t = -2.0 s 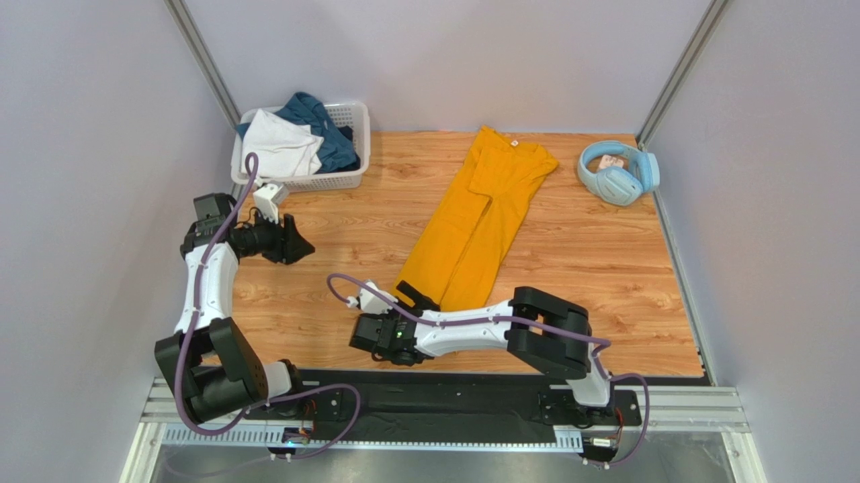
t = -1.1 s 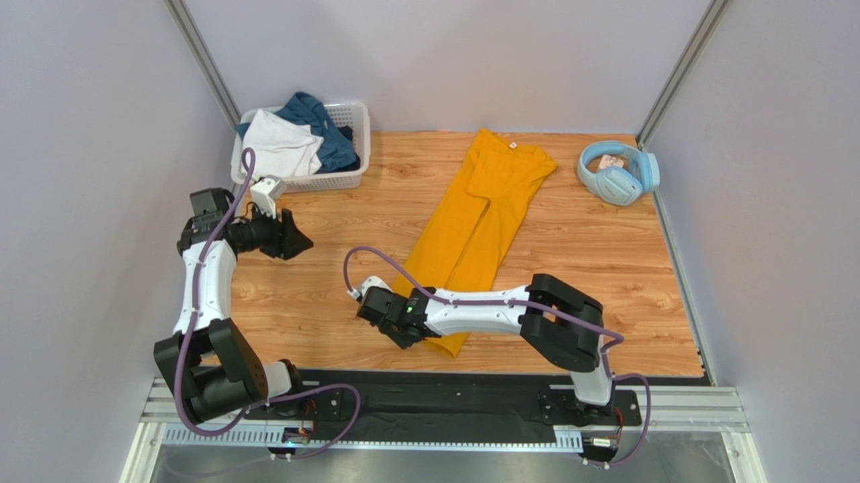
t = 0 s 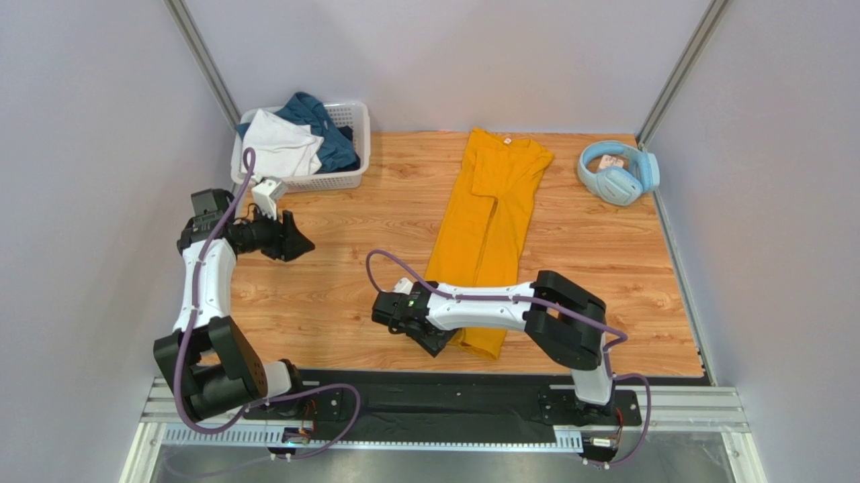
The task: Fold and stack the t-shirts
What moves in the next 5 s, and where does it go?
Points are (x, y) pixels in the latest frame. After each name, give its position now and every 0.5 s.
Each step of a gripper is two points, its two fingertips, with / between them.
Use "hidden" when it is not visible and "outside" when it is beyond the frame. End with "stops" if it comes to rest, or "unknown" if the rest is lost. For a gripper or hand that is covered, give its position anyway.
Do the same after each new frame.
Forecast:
orange t-shirt: (486, 239) (486, 239) (486, 239) (483, 240) (482, 240) (482, 240) (483, 241) (484, 245) (477, 282) (484, 258) (484, 249)
robot's right gripper: (444, 343)/(458, 326) (428, 337)/(446, 317) (452, 345)/(468, 321) (453, 354)/(465, 330) (454, 353)/(464, 330) (452, 347)/(461, 330) (451, 343)/(452, 341) (448, 346)/(448, 346) (448, 387)/(448, 387) (456, 301)/(456, 301) (480, 254)/(480, 254)

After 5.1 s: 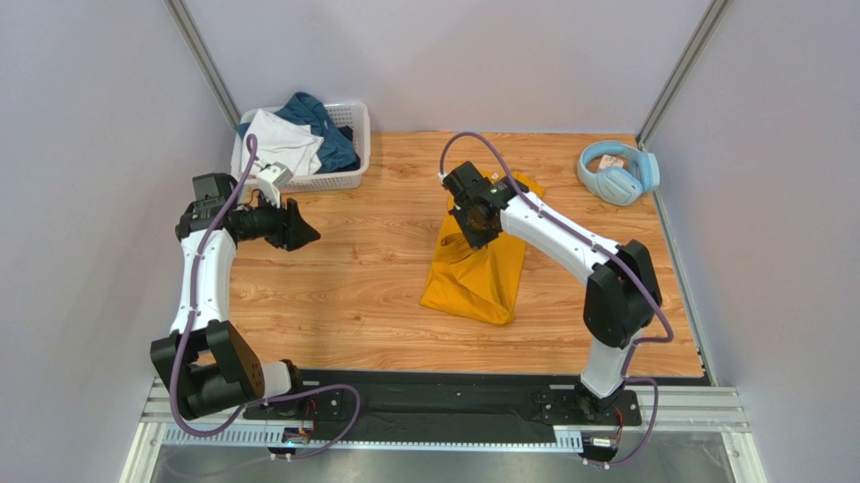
robot's left gripper: (308, 228)/(320, 235) (307, 227)/(319, 235) (308, 228)/(320, 235) (376, 263)/(382, 278) (401, 270)/(406, 285) (428, 288)/(431, 304) (436, 280)/(440, 296) (451, 277)/(453, 291) (447, 292)/(449, 302) (448, 287)/(450, 296) (435, 301)/(438, 307)
robot's right gripper: (480, 244)/(480, 244) (473, 243)/(500, 232) (462, 246)/(497, 237) (450, 273)/(477, 261) (448, 258)/(474, 251) (455, 261)/(463, 259) (454, 258)/(465, 256) (458, 258)/(470, 256) (452, 260)/(469, 257) (456, 254)/(469, 252) (461, 243)/(470, 242)

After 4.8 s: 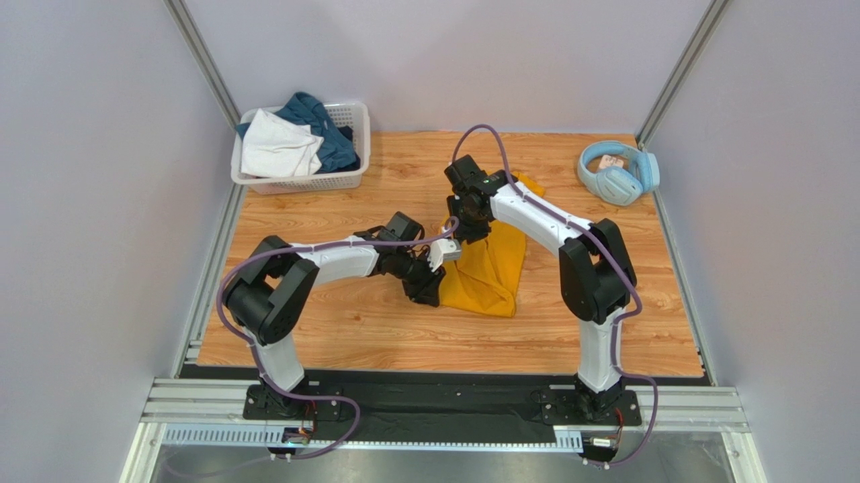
robot's left gripper: (437, 298)/(439, 305) (435, 301)/(438, 307) (435, 305)/(437, 311) (434, 308)/(436, 313) (433, 308)/(435, 314) (441, 279)/(443, 285) (429, 280)/(432, 287) (427, 297)/(431, 306) (428, 304)/(433, 314) (435, 299)/(438, 304) (427, 284)/(439, 306)
robot's right gripper: (459, 243)/(468, 242) (451, 250)/(471, 248) (463, 252)/(463, 252) (515, 217)/(515, 217) (537, 231)/(567, 230) (506, 239)/(543, 244) (484, 314)/(515, 319) (486, 307)/(514, 311) (495, 307)/(521, 312) (500, 308)/(505, 309) (500, 308)/(503, 309)

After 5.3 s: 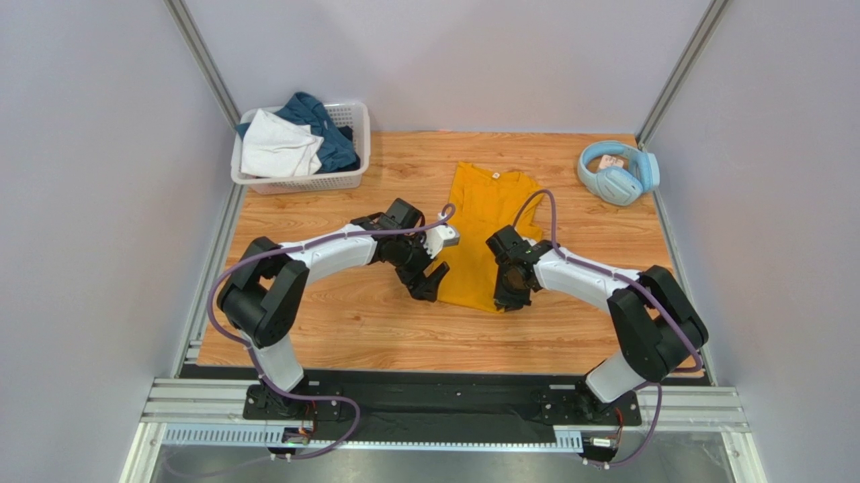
orange t-shirt: (485, 239) (485, 239) (482, 240) (472, 250) (465, 274) (462, 271) (462, 268) (461, 261) (464, 250) (467, 247) (470, 243)
robot's left gripper: (423, 277)/(436, 299) (426, 280)/(439, 300) (436, 291)/(436, 292) (427, 305)/(427, 305) (410, 324)/(410, 324) (414, 305)/(414, 305) (421, 274)/(421, 274) (416, 250)/(416, 250) (399, 222)/(418, 239) (444, 273)/(453, 295) (432, 279)/(443, 300)
robot's right gripper: (500, 308)/(503, 309) (500, 308)/(502, 309) (500, 308)/(502, 309) (501, 314)/(503, 314) (496, 341)/(498, 341) (503, 309)/(504, 310) (503, 269)/(505, 270) (489, 252)/(490, 253) (491, 239)/(492, 240) (490, 234)/(494, 236) (495, 206)/(511, 218)

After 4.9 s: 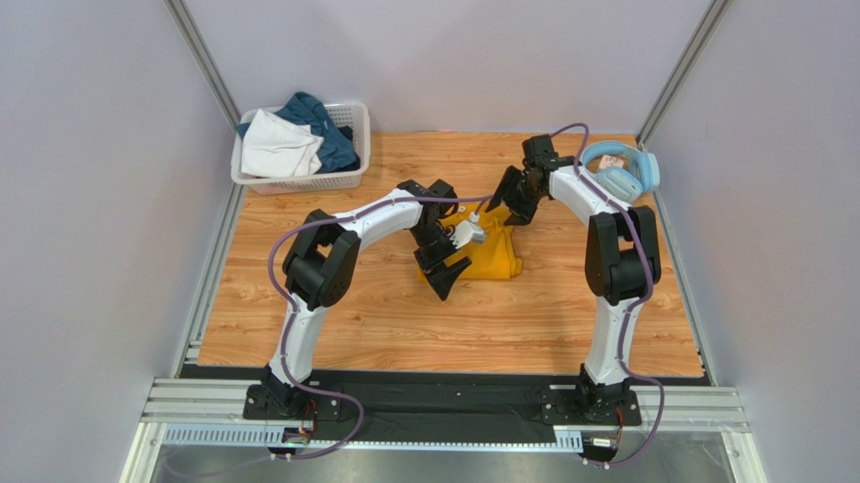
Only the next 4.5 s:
orange t-shirt: (470, 243) (470, 243) (467, 237) (461, 230) (460, 229) (458, 231) (479, 244) (566, 279) (610, 302) (611, 309)
robot's left gripper: (434, 278)/(445, 298) (413, 285)/(422, 307) (414, 279)/(422, 303) (406, 269)/(414, 296) (385, 250)/(396, 277) (386, 246)/(396, 274) (383, 248)/(394, 276) (377, 244)/(388, 274) (373, 241)/(384, 273) (374, 235)/(386, 266)
robot's right gripper: (489, 211)/(506, 223) (483, 195)/(496, 207) (452, 223)/(463, 235) (450, 203)/(466, 219) (488, 223)/(507, 237) (484, 236)/(497, 245) (501, 262)/(501, 262) (603, 286)/(603, 287) (611, 321)/(617, 328) (614, 256)/(643, 292)

